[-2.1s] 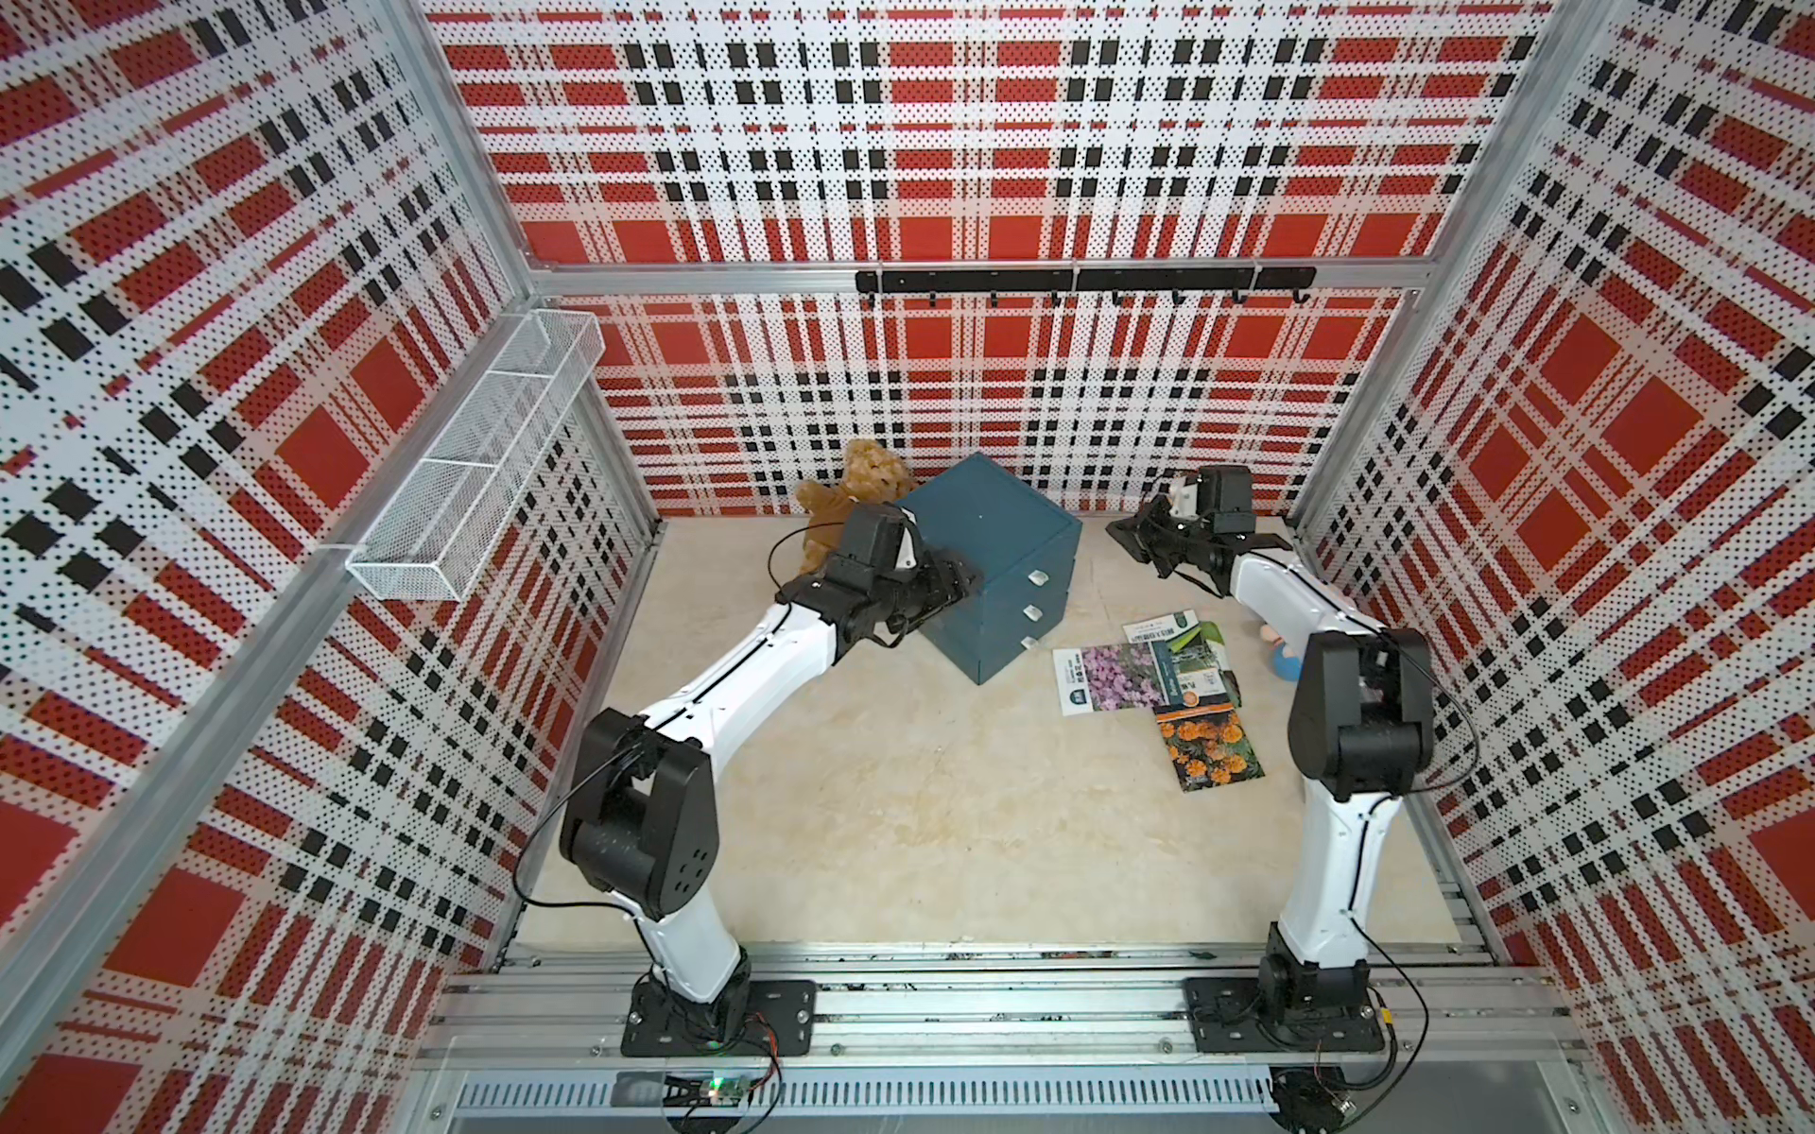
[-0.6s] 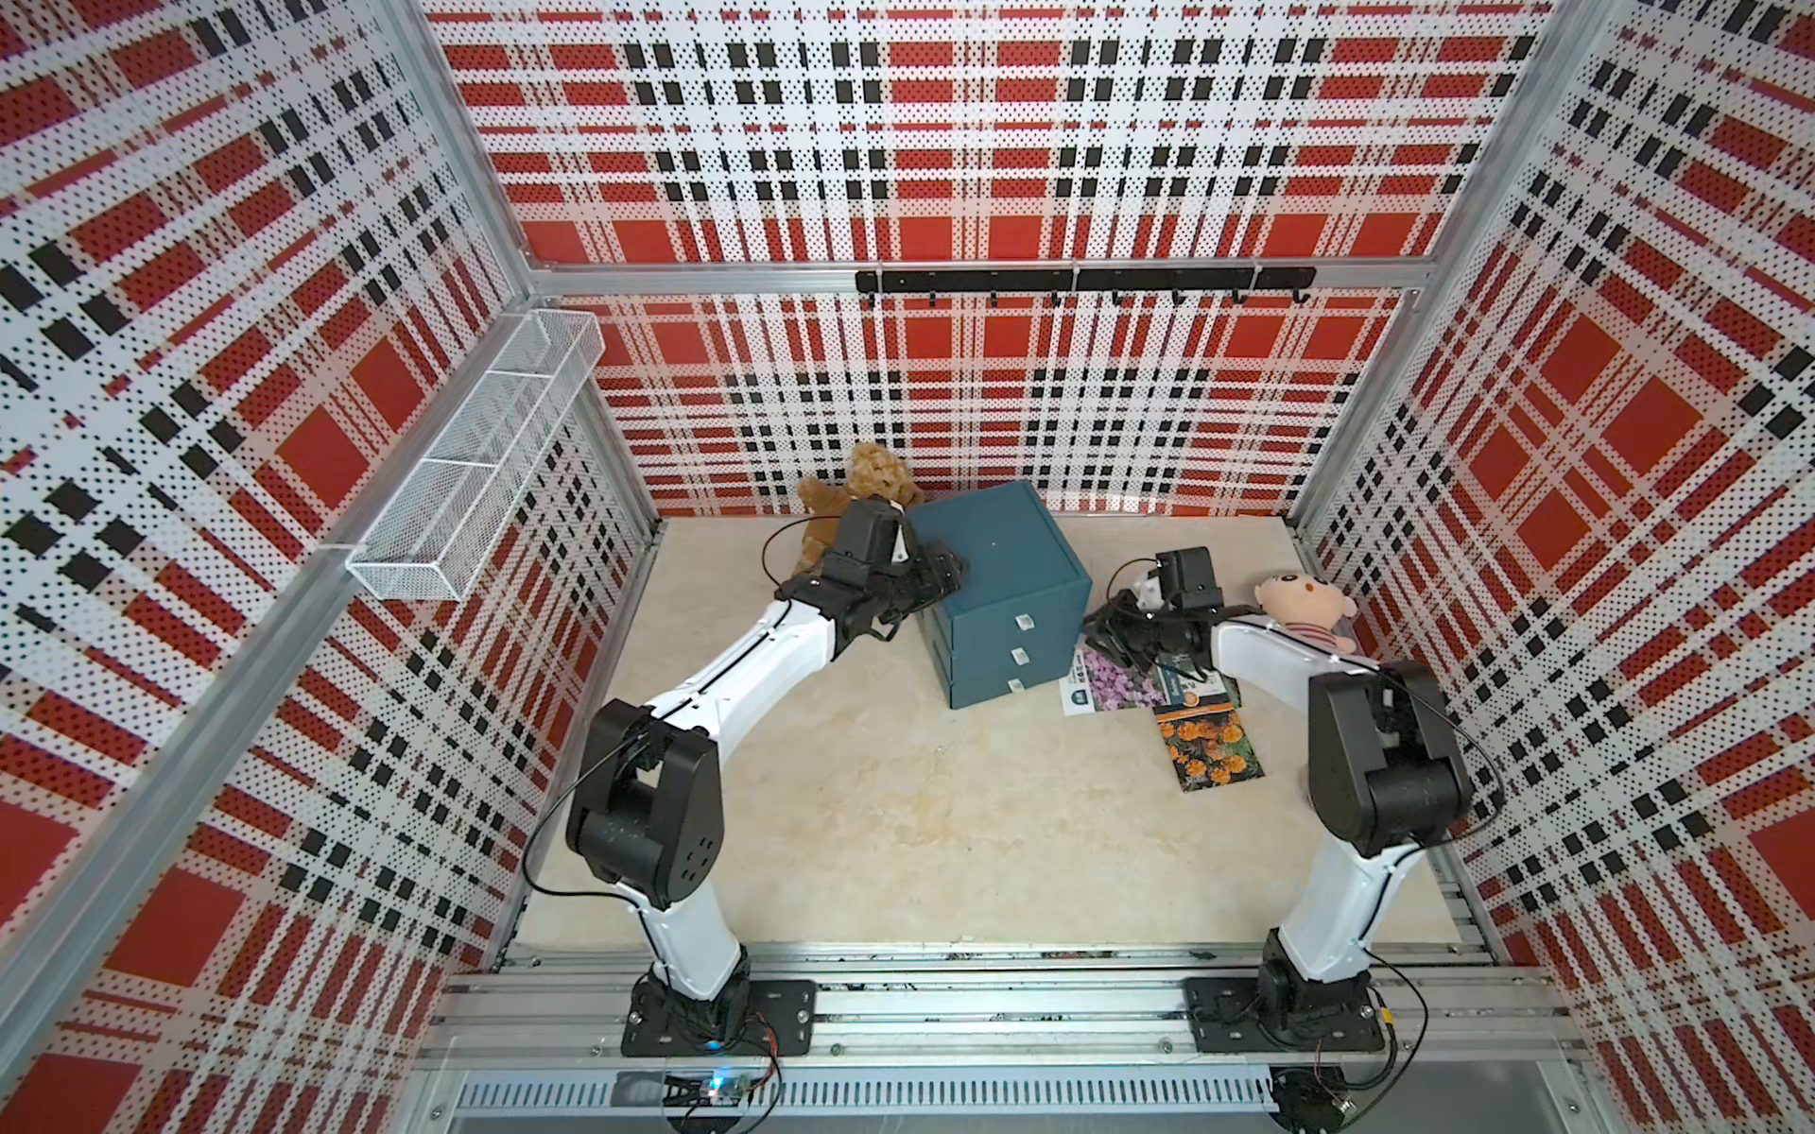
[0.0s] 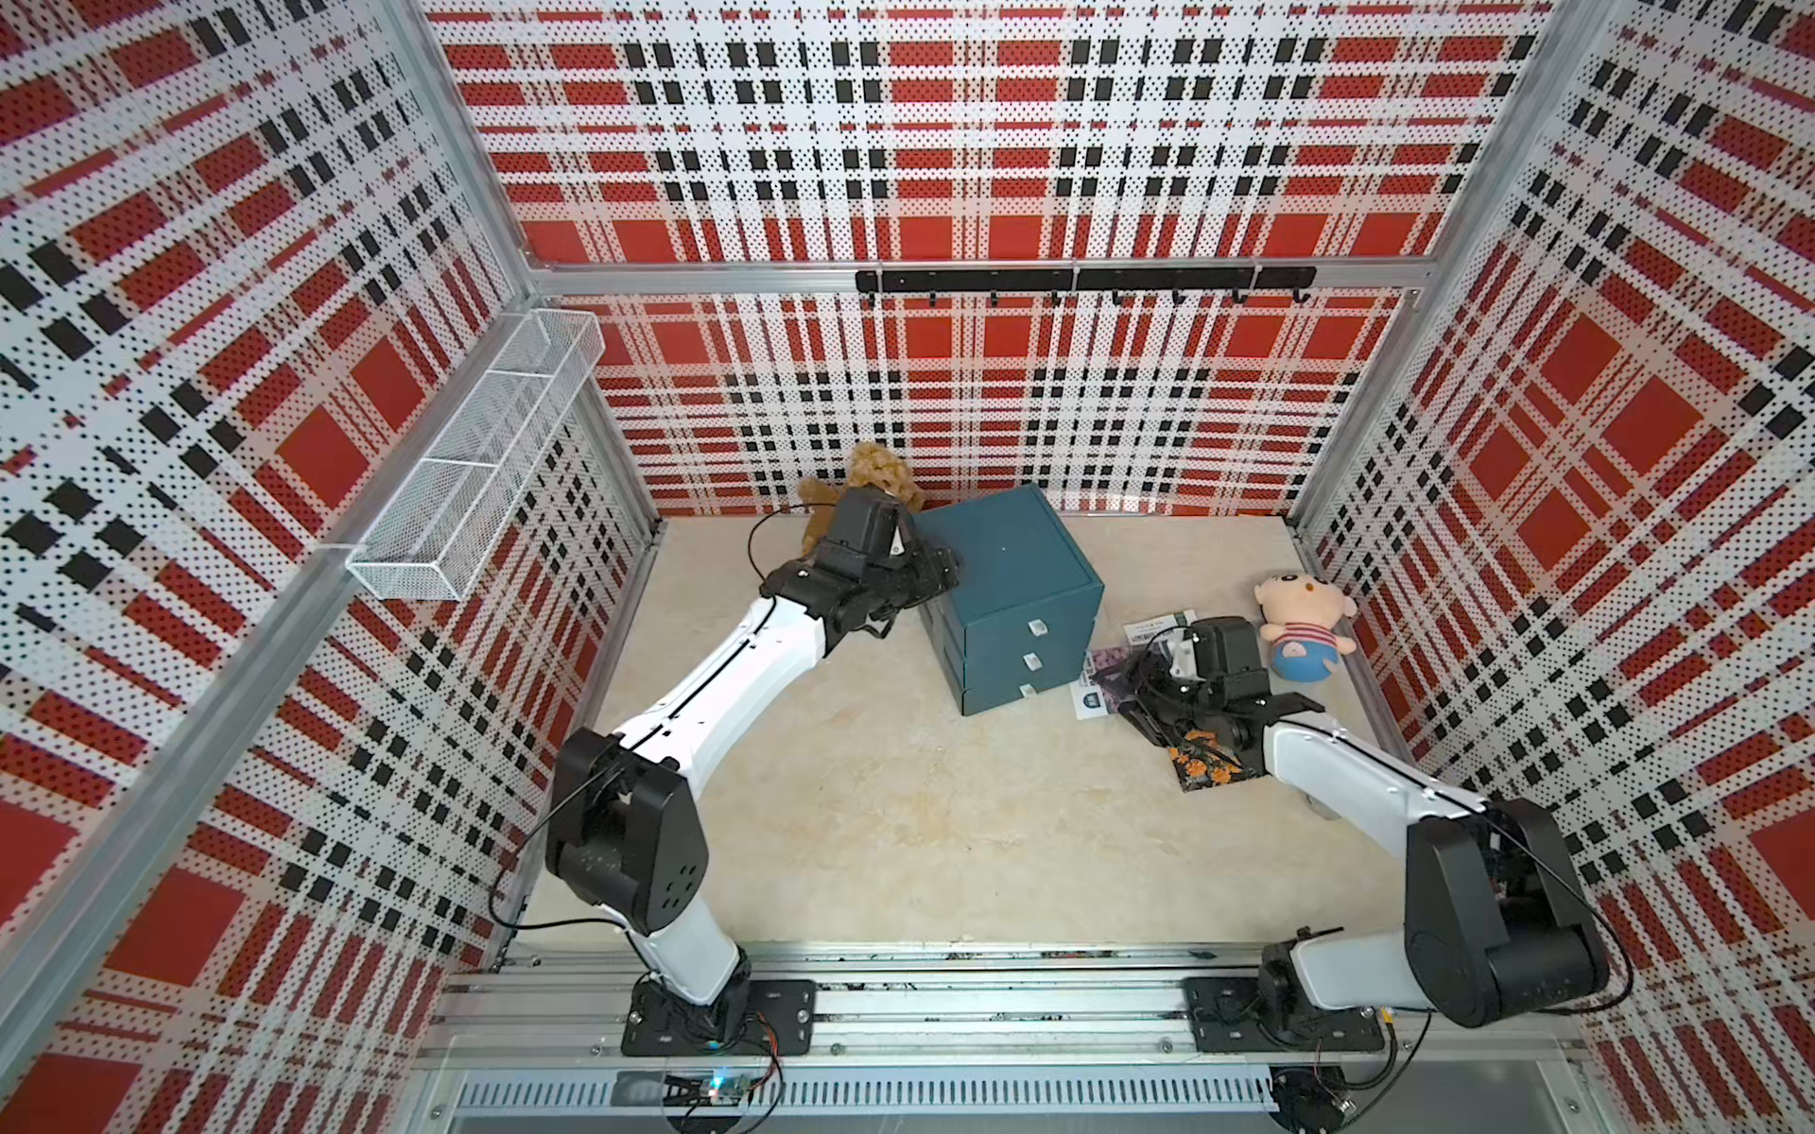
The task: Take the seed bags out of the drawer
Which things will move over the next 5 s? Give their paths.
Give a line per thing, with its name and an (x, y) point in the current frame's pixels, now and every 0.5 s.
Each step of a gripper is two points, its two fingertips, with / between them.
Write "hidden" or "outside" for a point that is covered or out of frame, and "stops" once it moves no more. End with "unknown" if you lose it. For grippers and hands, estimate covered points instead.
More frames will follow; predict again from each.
teal drawer with white pull tab: (1007, 649) (1007, 649) (1007, 649) (1007, 649) (1007, 649) (1007, 649) (1008, 655) (1018, 693) (1026, 723) stops
robot's left gripper: (919, 583)/(963, 561) (966, 585)/(1015, 570) stops
robot's right gripper: (1094, 678)/(1118, 710) (1054, 692)/(1087, 729) (1046, 700)/(1071, 735) (1035, 702)/(1047, 729) (1025, 698)/(1033, 719) (1020, 693)/(1023, 703) (1019, 699)/(1020, 702) (1033, 748)/(1034, 751) (1050, 794)/(1051, 797) (1053, 792)/(1071, 820) (1130, 757)/(1131, 759)

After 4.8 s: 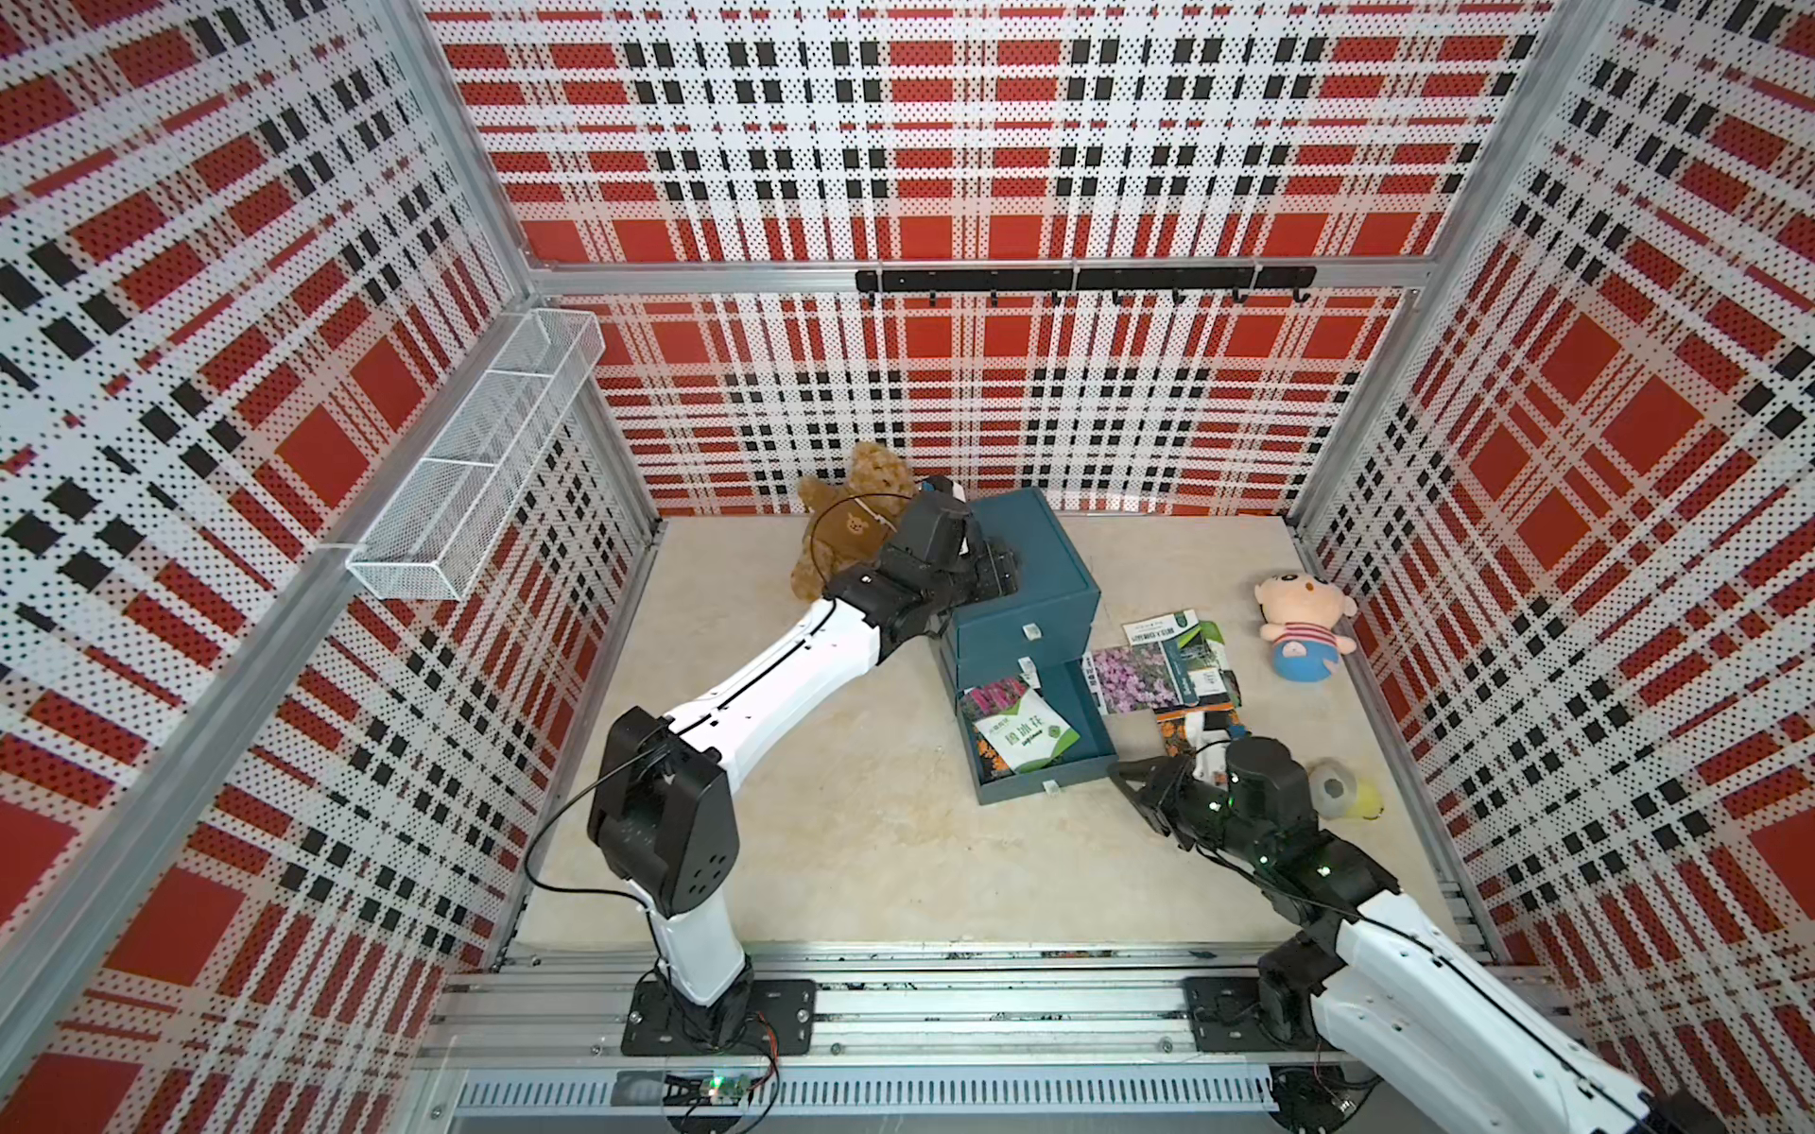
robot's left gripper: (973, 574)/(1020, 561) (976, 574)/(1023, 561) (981, 573)/(1027, 561) (984, 573)/(1029, 561) (980, 570)/(1025, 557) (937, 571)/(986, 553) (913, 610)/(966, 591) (926, 600)/(976, 580) stops
robot's right gripper: (1109, 772)/(1114, 780) (1106, 686)/(1108, 688) (1085, 647)/(1087, 649) (1073, 630)/(1075, 632) (1091, 665)/(1095, 669) (1068, 651)/(1095, 655) (1044, 686)/(1072, 686) (1020, 738)/(1048, 737) (1012, 742)/(1040, 740) (1028, 738)/(1056, 736) (1072, 660)/(1100, 660)

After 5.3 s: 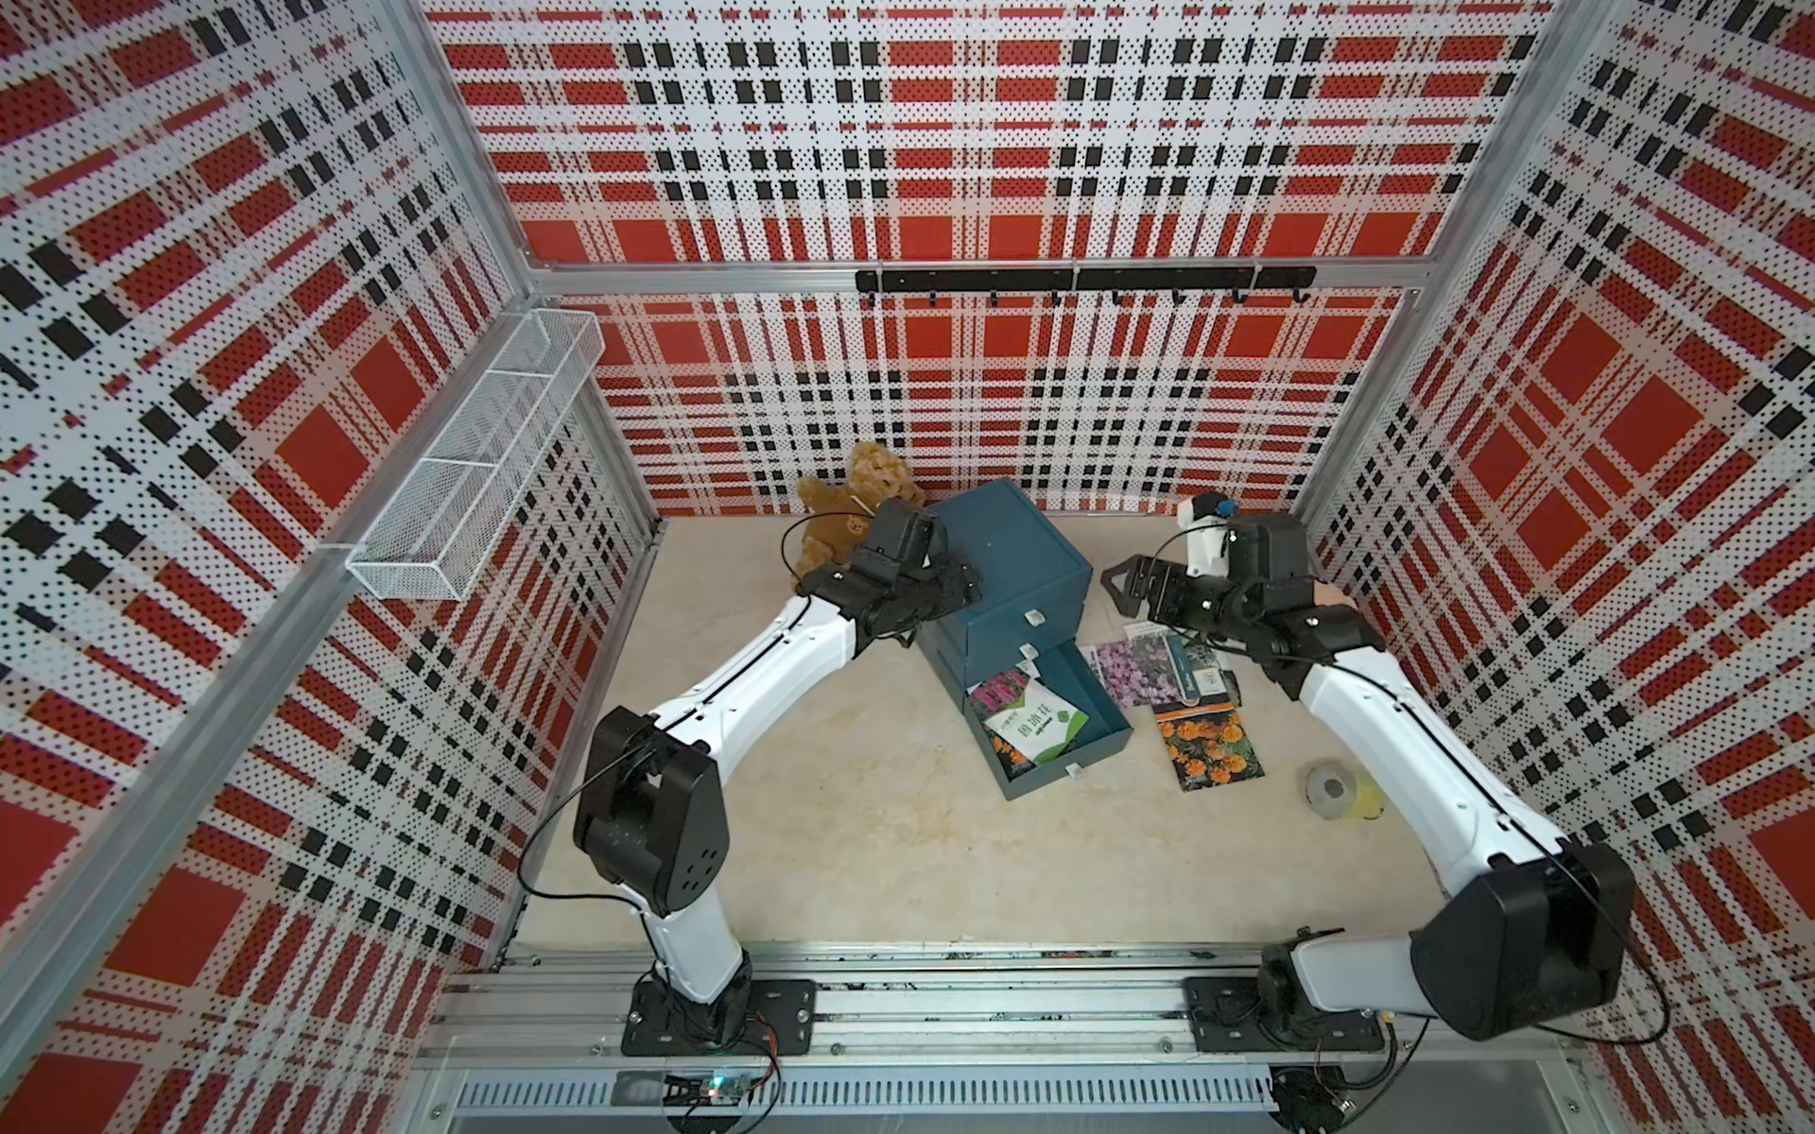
robot's right gripper: (1101, 579)/(1158, 591) (1081, 638)/(1134, 639) (1030, 716)/(1077, 701) (1013, 737)/(1066, 715) (1039, 702)/(1099, 676) (1035, 697)/(1093, 673) (1034, 730)/(1091, 705) (1021, 722)/(1078, 698) (1032, 720)/(1057, 710) (1037, 720)/(1040, 719) (1043, 691)/(1045, 691)

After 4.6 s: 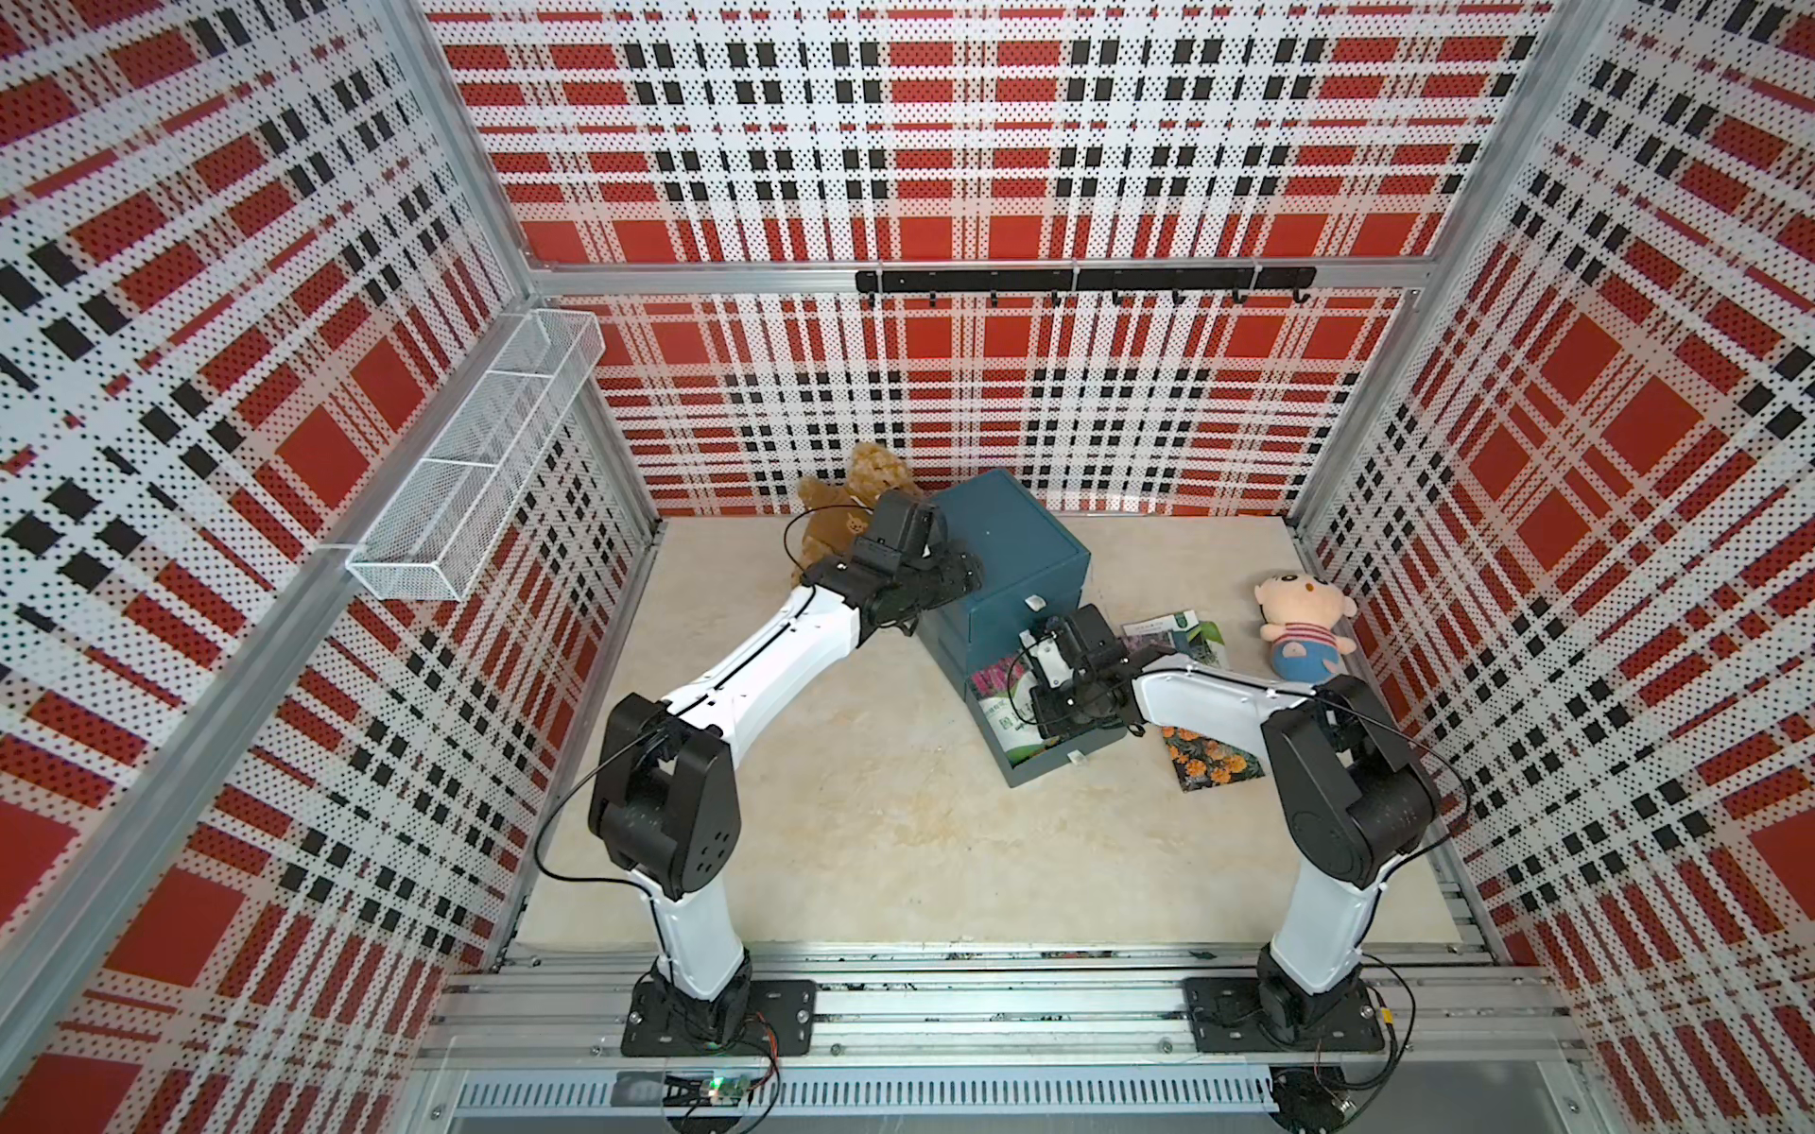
pink-flower seed bag with white and green label: (1012, 706) (1027, 697) (1058, 683) (1200, 661) (1177, 697) (1160, 695) stops
robot's right gripper: (1036, 716)/(1039, 715) (1049, 693)/(1052, 693) (1080, 692)/(1083, 691) (1209, 679)/(1213, 680) (1206, 718)/(1222, 721) (1186, 679)/(1244, 688) (1048, 691)/(1111, 683) (1030, 698)/(1094, 695) (1027, 709)/(1083, 704) (1045, 704)/(1053, 704) (1038, 706)/(1041, 706)

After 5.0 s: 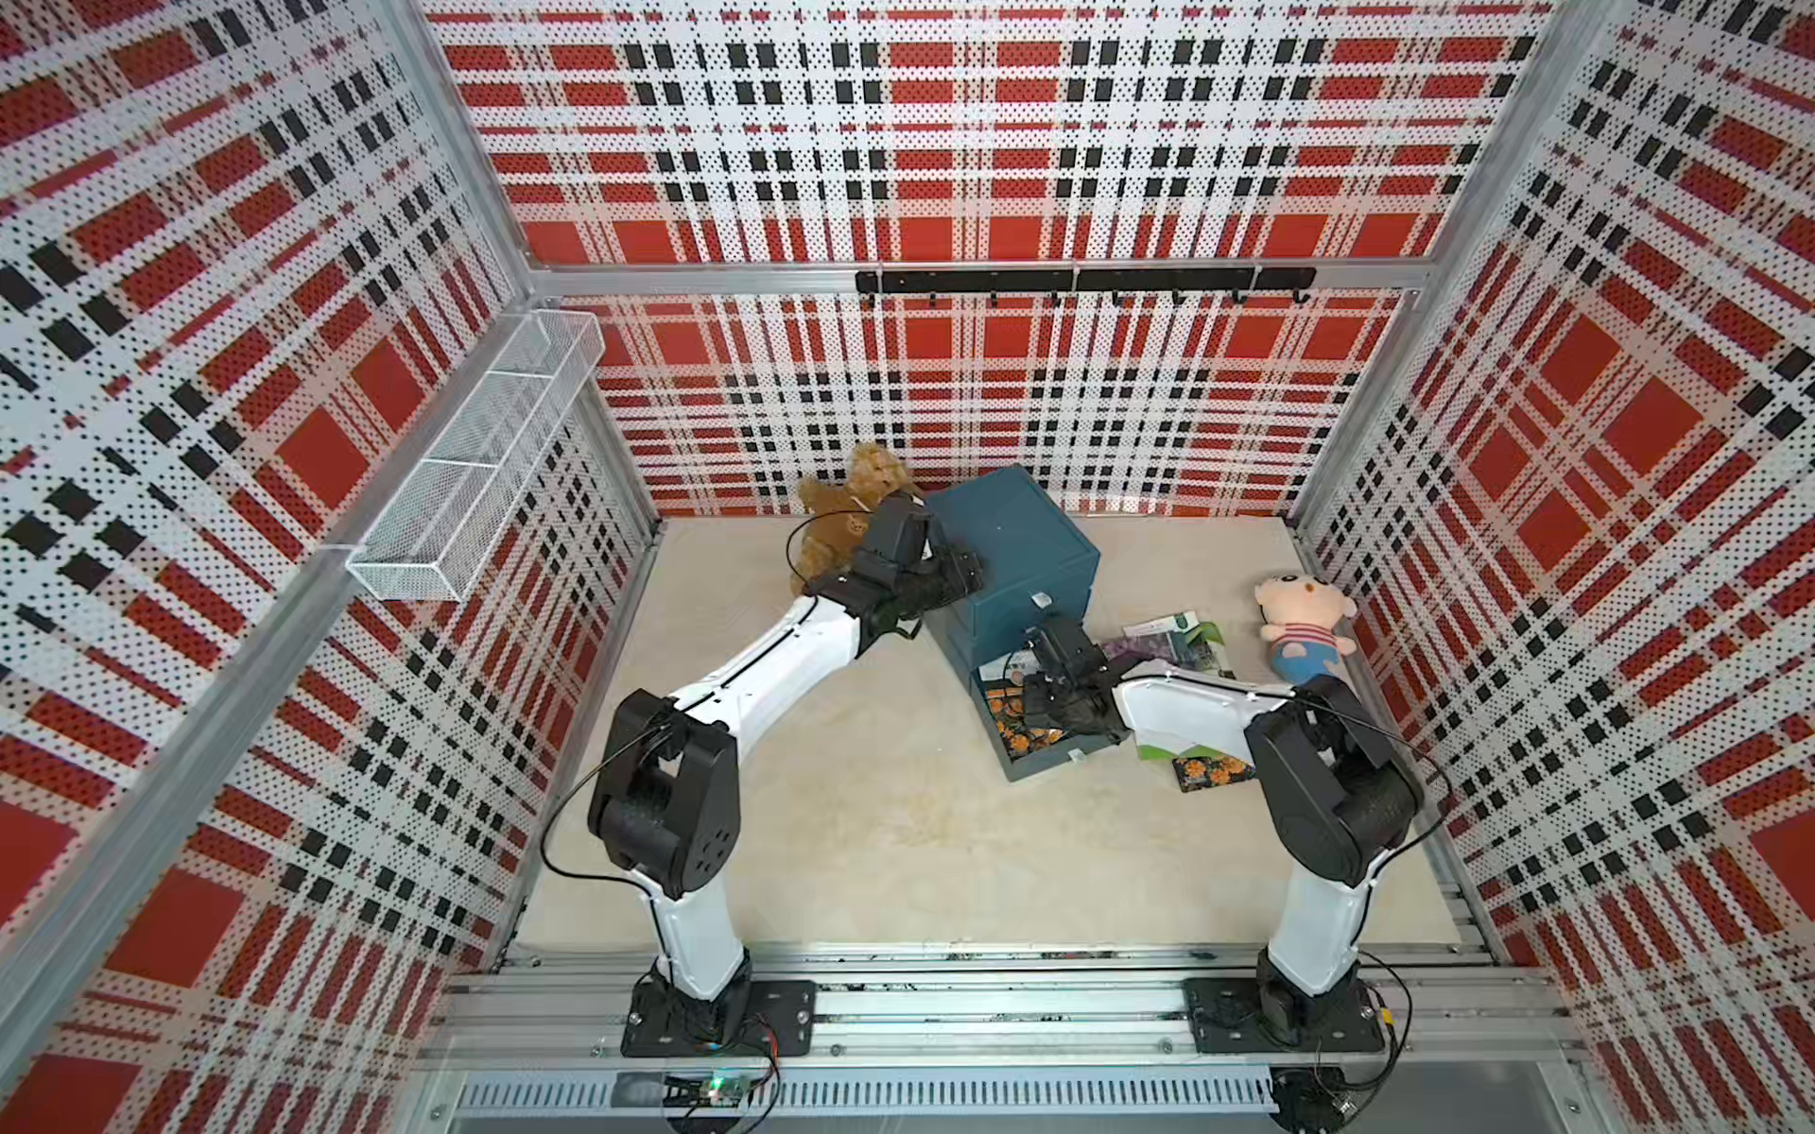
teal drawer with white pull tab: (1047, 703) (1047, 703) (1047, 703) (1047, 703) (1047, 703) (1047, 703) (1047, 703) (1047, 703) (1048, 698) (1039, 679) (1021, 649)
orange-flower seed bag: (1024, 703) (1027, 686) (1080, 695) (1161, 701) (1193, 708) (1179, 713) stops
robot's right gripper: (1038, 707)/(1041, 707) (1044, 681)/(1048, 681) (1095, 692)/(1099, 691) (1216, 687)/(1220, 687) (1210, 706)/(1213, 706) (1200, 712)/(1250, 716) (1169, 715)/(1202, 731) (1141, 769)/(1143, 771) (1118, 744)/(1120, 746) (1103, 704)/(1105, 706) (1067, 677)/(1068, 679)

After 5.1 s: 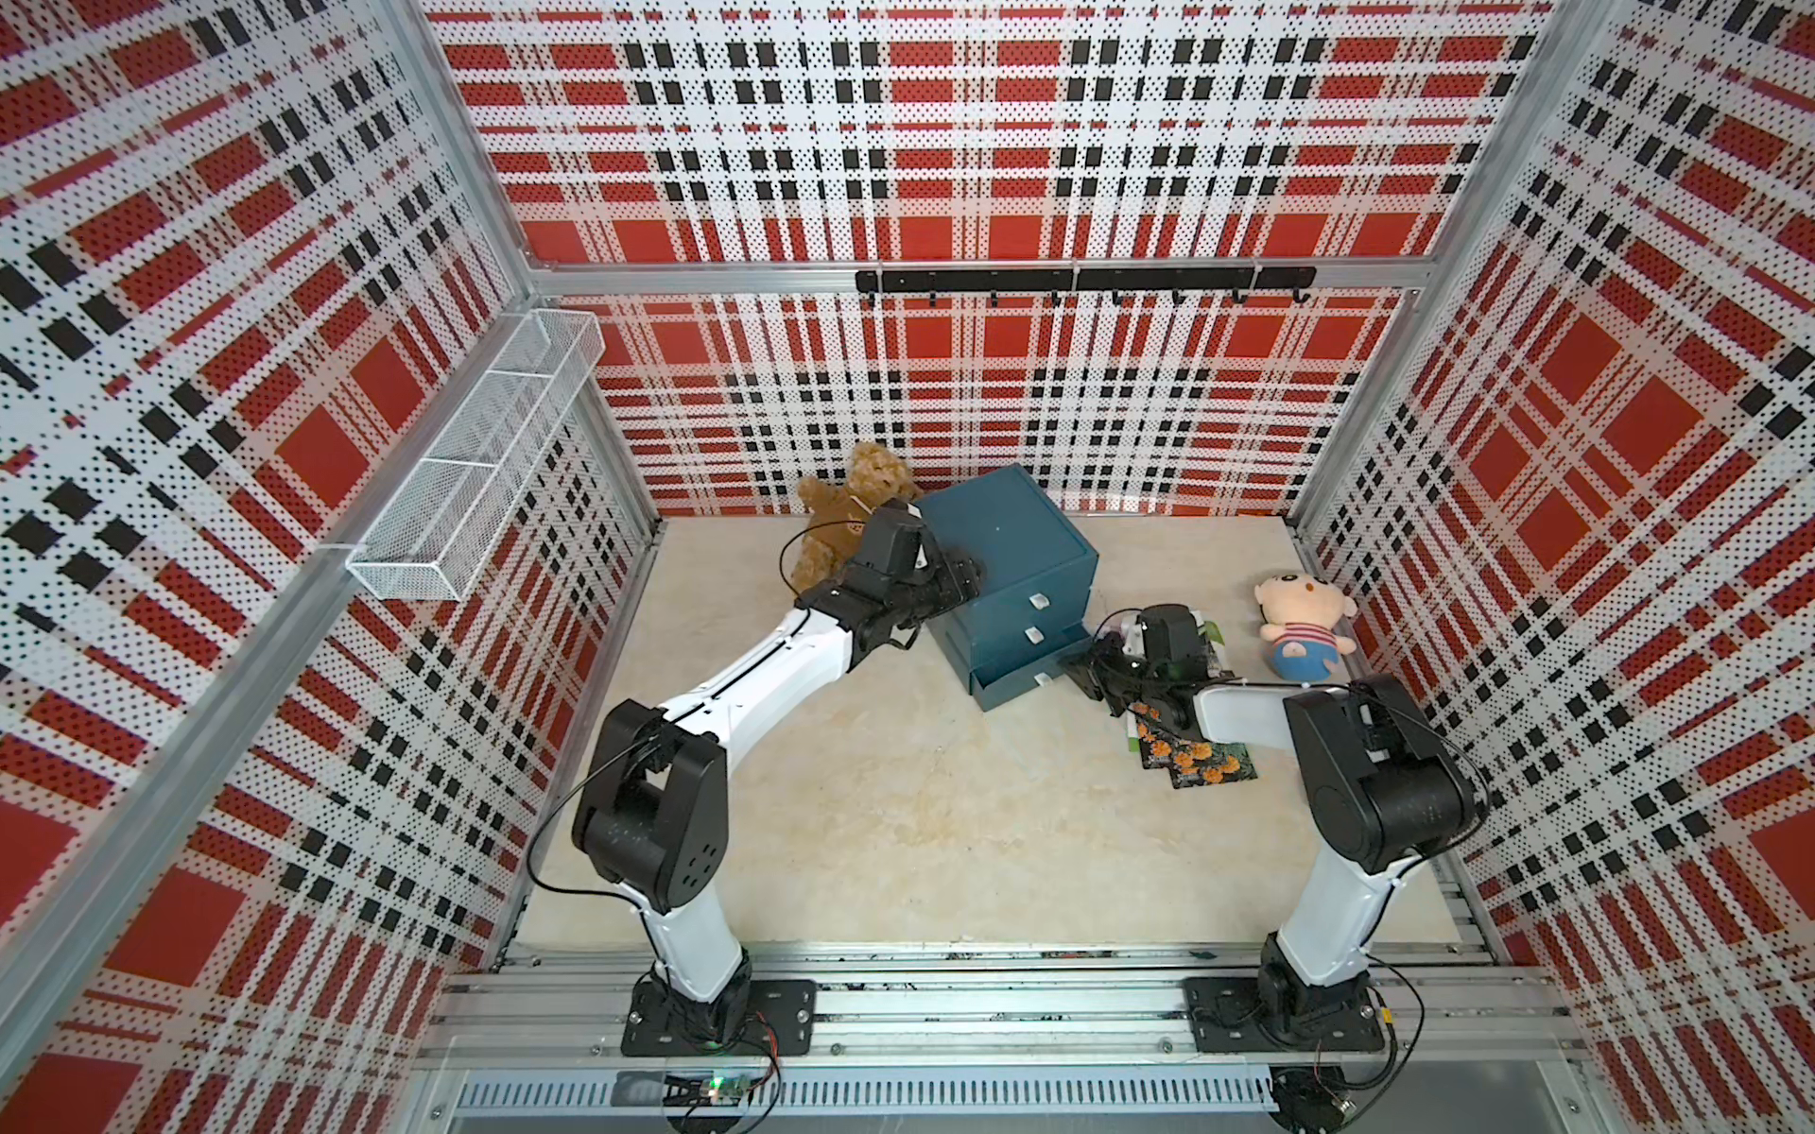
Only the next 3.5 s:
robot's left gripper: (942, 594)/(984, 574) (941, 596)/(982, 575) (916, 598)/(961, 577) (786, 550)/(854, 524) (672, 723)/(743, 688) (656, 713)/(726, 681) (668, 671)/(739, 645) (670, 674)/(740, 648)
robot's right gripper: (1059, 664)/(1061, 666) (1045, 651)/(1046, 654) (1107, 632)/(1127, 652) (1201, 581)/(1280, 592) (1213, 673)/(1293, 684) (1205, 672)/(1281, 681) (1184, 657)/(1255, 659) (1182, 658)/(1253, 659)

